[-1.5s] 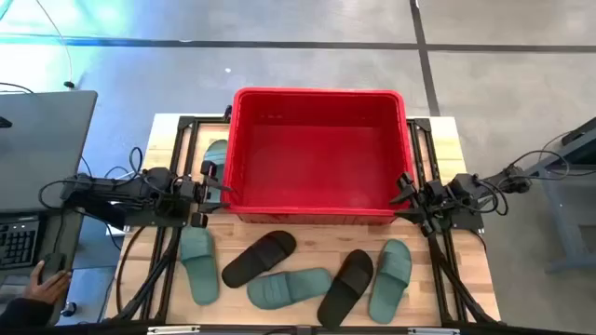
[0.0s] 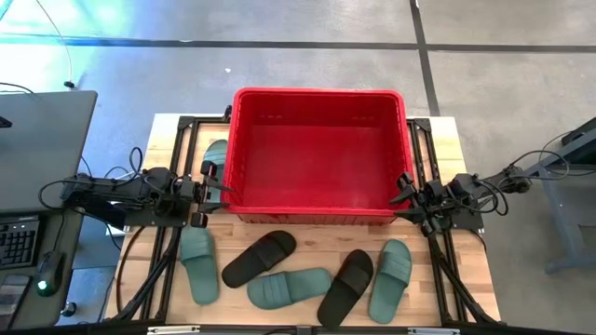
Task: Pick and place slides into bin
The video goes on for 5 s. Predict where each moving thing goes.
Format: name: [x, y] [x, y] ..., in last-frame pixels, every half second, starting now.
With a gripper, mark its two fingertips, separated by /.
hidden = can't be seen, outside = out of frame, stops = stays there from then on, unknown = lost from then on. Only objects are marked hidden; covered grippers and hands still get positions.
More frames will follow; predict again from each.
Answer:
green slide sandal: [390, 280] [390, 280] [390, 280] [390, 280] [390, 280] [390, 280] [389, 280] [389, 280] [390, 278] [384, 257] [368, 212]
robot's left gripper: [235, 192]/[233, 204] [208, 193]/[206, 206] [190, 146]/[188, 161] [193, 152]/[189, 167] [194, 153]/[191, 168] [195, 144]/[194, 159] stops
robot's right gripper: [393, 213]/[388, 205] [393, 213]/[388, 205] [441, 205]/[435, 194] [441, 187]/[433, 175] [401, 205]/[389, 195] [378, 312]/[378, 307] [394, 306]/[402, 301] [402, 279]/[409, 274] [396, 281]/[403, 275] [401, 265]/[405, 261] [378, 287]/[378, 287]

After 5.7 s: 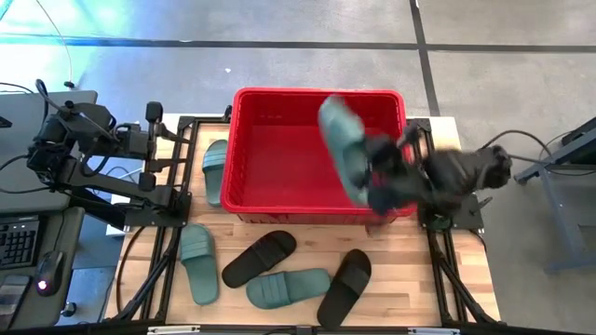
green slide sandal: [346, 150] [359, 152] [372, 154] stops
robot's left gripper: [196, 145]/[195, 159] [196, 144]/[195, 158] [196, 141]/[196, 155] [196, 140]/[196, 155] [208, 151]/[207, 164] [207, 162]/[206, 173] [196, 169]/[198, 179] [206, 167]/[209, 176] [217, 160]/[220, 168] [216, 156]/[220, 164] [220, 156]/[224, 164]
robot's right gripper: [361, 135]/[361, 135] [374, 131]/[374, 130] [378, 141]/[378, 141] [376, 149]/[378, 143] [365, 144]/[371, 133] [341, 140]/[347, 132] [345, 160]/[350, 152] [344, 163]/[349, 155] stops

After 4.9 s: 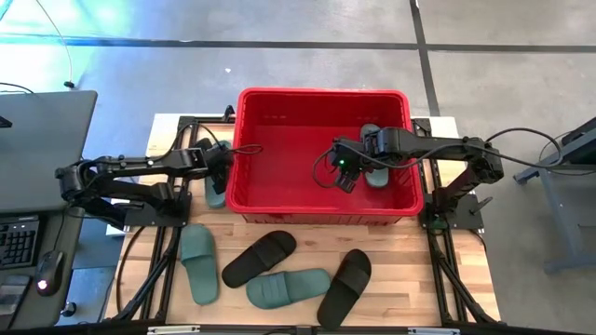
red plastic bin: [324, 155] [326, 155] [328, 155] [331, 157] [335, 159] [339, 161] stops
green slide sandal: [374, 155] [376, 155] [377, 155] [378, 155] [381, 155] [383, 155] stops
green slide sandal: [218, 174] [219, 173] [221, 172] [221, 172] [221, 172] [221, 172] [229, 159] [244, 136] [278, 147] [282, 151] [282, 155]
robot's left gripper: [220, 159]/[224, 167] [200, 135]/[207, 143] [177, 152]/[186, 156] [209, 158]/[213, 166] [207, 155]/[211, 163] [215, 156]/[216, 158] [204, 148]/[204, 149] [225, 110]/[225, 111] [281, 136]/[281, 136] [279, 137]/[279, 137] [275, 136]/[278, 144]
robot's right gripper: [344, 167]/[348, 159] [343, 168]/[348, 160] [343, 169]/[348, 162] [343, 168]/[348, 160] [342, 169]/[346, 162] [341, 169]/[346, 161] [342, 163]/[347, 155] [342, 159]/[347, 152] [323, 180]/[327, 172] [323, 223]/[324, 213] [325, 237]/[324, 227]

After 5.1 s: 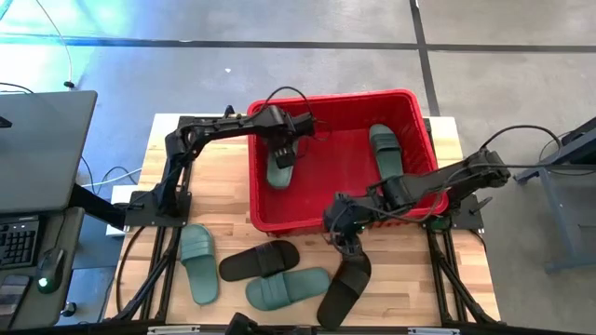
black slide sandal: [345, 288] [345, 288] [345, 288] [345, 288] [345, 288] [345, 288] [345, 288] [345, 288] [343, 288] [339, 286] [330, 281]
robot's left gripper: [277, 135]/[280, 145] [297, 118]/[299, 130] [278, 109]/[281, 123] [260, 131]/[260, 146] [230, 217]/[221, 230] [224, 252]/[214, 261] [245, 272]/[236, 282] [250, 275]/[242, 286] stops
robot's right gripper: [328, 243]/[326, 233] [319, 265]/[316, 256] [309, 250]/[306, 241] [286, 237]/[284, 227] [300, 270]/[295, 262] [319, 313]/[316, 305] [343, 324]/[344, 315] [333, 331]/[334, 320] [346, 294]/[350, 285] [348, 271]/[350, 269] [332, 298]/[332, 298]

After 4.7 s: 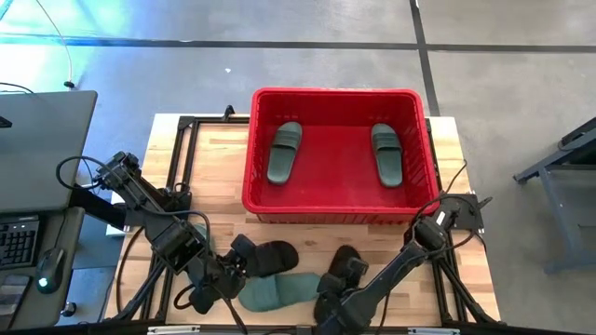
black slide sandal: [337, 286] [325, 277] [330, 178] [339, 152] [336, 165] [349, 166] stops
black slide sandal: [259, 261] [259, 261] [259, 261] [259, 261] [259, 261] [259, 261] [259, 261] [259, 260] [262, 259] [267, 254] [274, 260]
robot's left gripper: [249, 278]/[240, 289] [248, 279]/[240, 289] [250, 280]/[241, 291] [257, 270]/[250, 281] [257, 269]/[250, 281] [257, 269]/[250, 280] [257, 269]/[250, 280] [253, 262]/[246, 272] [263, 258]/[256, 264] [280, 248]/[275, 255] [283, 246]/[283, 246]
robot's right gripper: [341, 279]/[341, 278] [332, 285]/[332, 285] [338, 162]/[338, 162] [342, 137]/[342, 137] [335, 153]/[335, 153] [352, 158]/[353, 156] [349, 160]/[352, 149] [325, 168]/[333, 157] [320, 218]/[324, 206] [323, 238]/[326, 227] [325, 241]/[328, 229]

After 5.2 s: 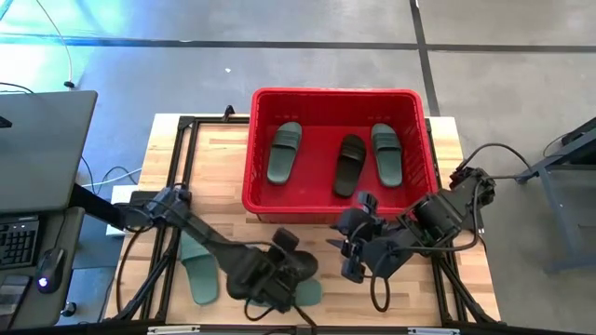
black slide sandal: [275, 268] [283, 241] [313, 166] [323, 150] [322, 151] [321, 155] stops
robot's left gripper: [284, 257]/[284, 258] [286, 221]/[286, 221] [315, 134]/[315, 134] [319, 135]/[319, 135] [319, 133]/[319, 135] [319, 137]/[322, 145] [320, 137]/[324, 148] [316, 156]/[314, 167] [282, 227]/[277, 238] [239, 290]/[236, 302] [226, 303]/[222, 316]
robot's right gripper: [327, 241]/[330, 229] [334, 252]/[337, 240] [336, 233]/[341, 221] [338, 220]/[344, 208] [338, 220]/[344, 209] [337, 225]/[343, 213] [337, 231]/[342, 219] [338, 249]/[342, 238] [329, 289]/[332, 277] [300, 312]/[305, 303] [275, 313]/[281, 306]

